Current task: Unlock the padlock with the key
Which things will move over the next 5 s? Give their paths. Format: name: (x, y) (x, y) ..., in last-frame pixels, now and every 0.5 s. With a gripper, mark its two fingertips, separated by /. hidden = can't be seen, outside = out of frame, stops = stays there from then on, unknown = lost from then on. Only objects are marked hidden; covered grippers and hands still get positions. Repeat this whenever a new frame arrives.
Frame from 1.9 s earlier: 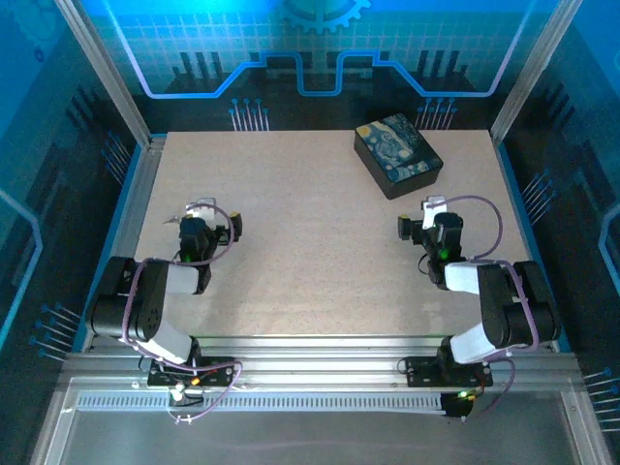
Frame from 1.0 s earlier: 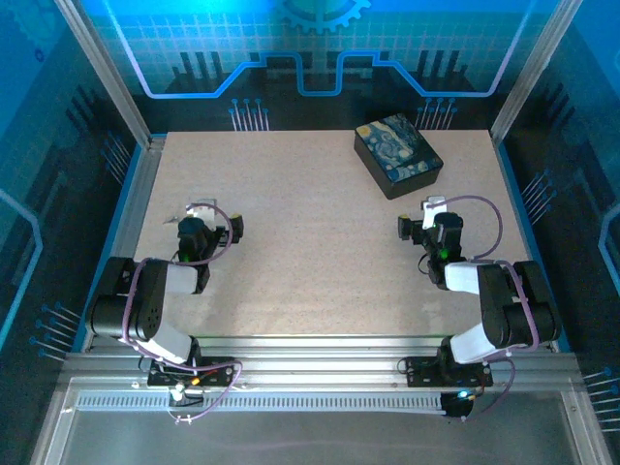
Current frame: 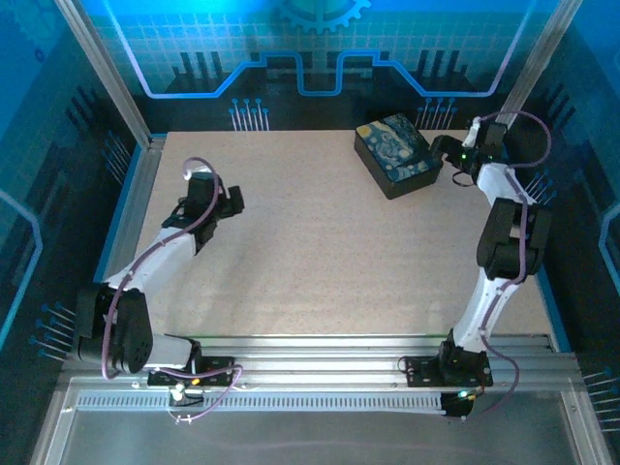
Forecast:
Starry Night patterned box: (398, 156) (397, 156) (384, 159) (355, 168) (319, 189) (288, 206) stops
robot's left gripper: (197, 201)/(231, 194) (216, 193)/(251, 190) (214, 192)/(249, 189) (197, 193)/(234, 185) (179, 209)/(211, 192) (163, 227)/(185, 207) (163, 218)/(177, 204) (169, 216)/(181, 206) (169, 217)/(180, 208) (172, 222)/(180, 216) (177, 221)/(178, 220)
robot's right gripper: (435, 146)/(460, 157) (424, 154)/(443, 164) (406, 158)/(421, 162) (374, 176)/(386, 176) (334, 205)/(348, 207) (296, 229)/(314, 231) (307, 220)/(326, 219) (308, 228)/(325, 225) stops

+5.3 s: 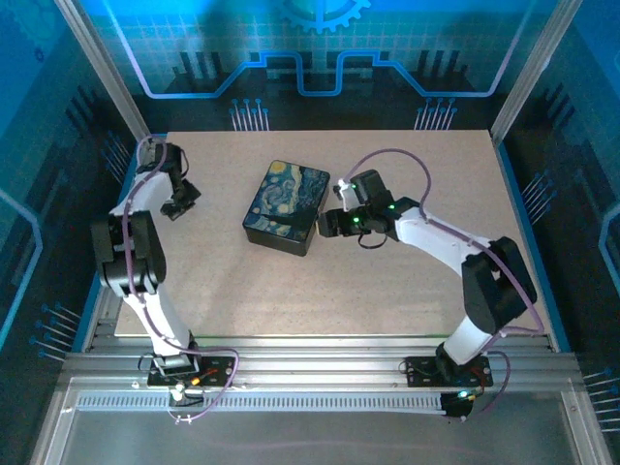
small silver keys on a ring: hidden hidden hidden hidden (369, 262) (368, 262) (367, 262) (364, 262) (360, 261) (358, 259) (357, 257)
robot's left gripper: (186, 208)/(186, 208) (291, 185)/(292, 185) (361, 255)/(361, 255) (367, 263)/(375, 264) (341, 251)/(349, 251) (328, 251)/(336, 251) (319, 248)/(327, 248) (315, 251)/(323, 251) (334, 254)/(338, 254) (346, 257)/(350, 256) (348, 257)/(354, 256)
robot's right gripper: (320, 227)/(336, 225) (370, 228)/(387, 230) (401, 249)/(416, 255) (400, 253)/(414, 259) (382, 257)/(396, 261) (365, 257)/(381, 258) (371, 260)/(379, 261) (371, 258)/(373, 258) (365, 262)/(366, 262) (365, 255)/(366, 256) (364, 255)/(364, 256)

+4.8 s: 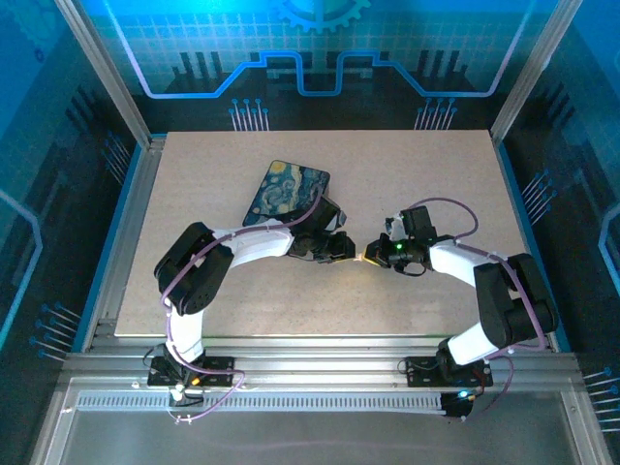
small silver keys on a ring: (357, 258) (356, 256) (355, 255) (350, 257) (350, 259) (353, 261) (351, 260) (345, 250) (345, 243) (349, 237) (352, 235)
robot's left gripper: (348, 257)/(353, 256) (346, 259)/(353, 257) (348, 258)/(353, 257) (351, 256)/(352, 256) (345, 255)/(345, 255) (345, 261)/(345, 261) (345, 257)/(346, 257) (340, 249)/(340, 249) (344, 237)/(344, 237) (345, 235)/(345, 235) (348, 231)/(348, 231)
robot's right gripper: (364, 256)/(365, 256) (363, 254)/(364, 255) (361, 252)/(362, 253) (363, 254)/(363, 254) (369, 246)/(375, 250) (362, 246)/(366, 249) (357, 242)/(362, 247) (356, 245)/(363, 250) (358, 231)/(365, 243) (356, 224)/(361, 235) (354, 225)/(357, 234)

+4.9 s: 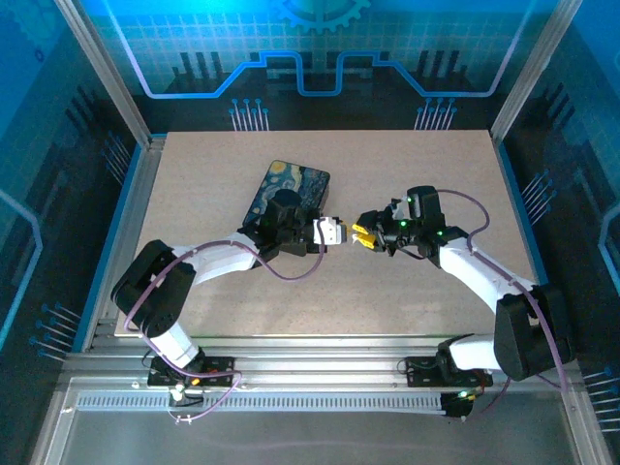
small silver keys on a ring: (352, 235) (352, 235) (356, 231) (360, 224) (355, 219) (349, 215) (342, 213) (338, 211) (339, 218) (341, 225) (343, 230)
robot's left gripper: (348, 231)/(348, 231) (347, 232)/(347, 233) (346, 226)/(348, 241) (345, 197)/(349, 200) (342, 210)/(347, 207) (334, 214)/(339, 210) (333, 216)/(338, 212) (335, 214)/(337, 213) (334, 220)/(335, 220) (338, 227)/(338, 227) (340, 229)/(340, 229)
robot's right gripper: (354, 225)/(357, 235) (356, 229)/(357, 231) (362, 233)/(362, 233) (368, 223)/(368, 224) (363, 211)/(363, 212) (355, 211)/(356, 212) (345, 207)/(346, 207) (341, 207)/(341, 207) (345, 210)/(351, 216) (353, 223)/(356, 223) (345, 227)/(347, 227)

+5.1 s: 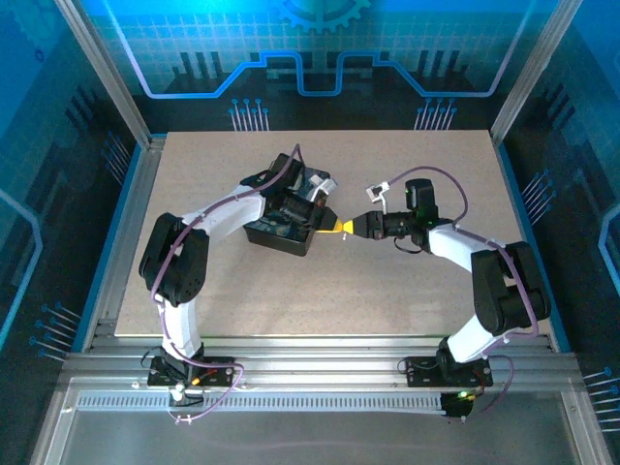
Starry Night patterned box: (286, 207) (286, 207) (286, 207) (286, 207) (286, 207) (286, 207) (284, 207) (271, 204) (268, 203) stops
small silver keys on a ring: (343, 232) (341, 233) (341, 235) (351, 231) (384, 230) (391, 231) (391, 232) (389, 232) (388, 232) (386, 232) (383, 233)
robot's left gripper: (341, 230)/(341, 230) (338, 231)/(340, 230) (319, 203)/(327, 204) (307, 160)/(331, 184) (327, 194)/(332, 218) (330, 217)/(321, 239) (330, 214)/(318, 235) (303, 218)/(292, 240) (308, 210)/(298, 232) (303, 218)/(293, 238) (301, 219)/(294, 236)
robot's right gripper: (344, 227)/(346, 227) (344, 229)/(344, 229) (345, 234)/(345, 234) (355, 230)/(355, 230) (387, 229)/(387, 230) (395, 231)/(396, 231) (395, 231)/(395, 231) (393, 230)/(393, 230) (392, 231)/(392, 232) (390, 231)/(390, 231) (385, 231)/(386, 231)

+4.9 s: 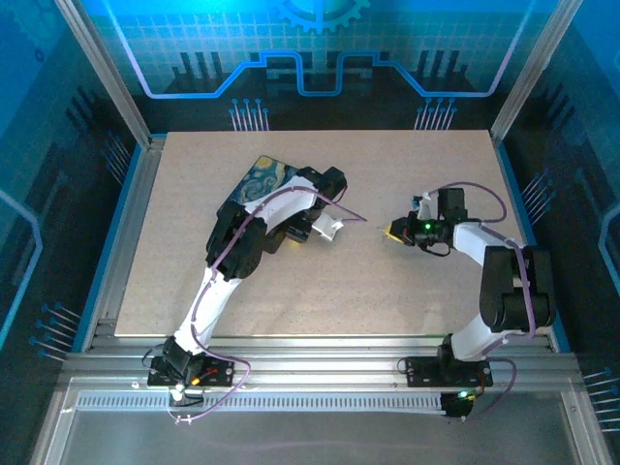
Starry Night patterned box: (263, 203) (263, 203) (262, 203) (262, 203) (256, 200) (250, 196) (246, 193) (246, 192) (246, 191) (252, 193) (258, 195)
small silver keys on a ring: (384, 232) (381, 233) (378, 233) (376, 233) (373, 233) (370, 233) (366, 232) (361, 232) (356, 232) (351, 233) (347, 234)
robot's left gripper: (302, 219)/(294, 236) (298, 223)/(294, 232) (303, 234)/(302, 237) (317, 208)/(322, 216) (285, 237)/(295, 244) (254, 229)/(266, 235) (254, 224)/(272, 224) (253, 225)/(271, 220) (253, 222)/(267, 216) (253, 216)/(261, 213) (260, 221)/(268, 219)
robot's right gripper: (387, 231)/(387, 231) (382, 233)/(382, 233) (379, 233)/(379, 233) (379, 231)/(379, 232) (374, 233)/(374, 233) (370, 229)/(371, 229) (368, 229)/(368, 230) (359, 228)/(359, 229) (358, 228)/(358, 228) (358, 229)/(358, 229) (349, 233)/(350, 234)

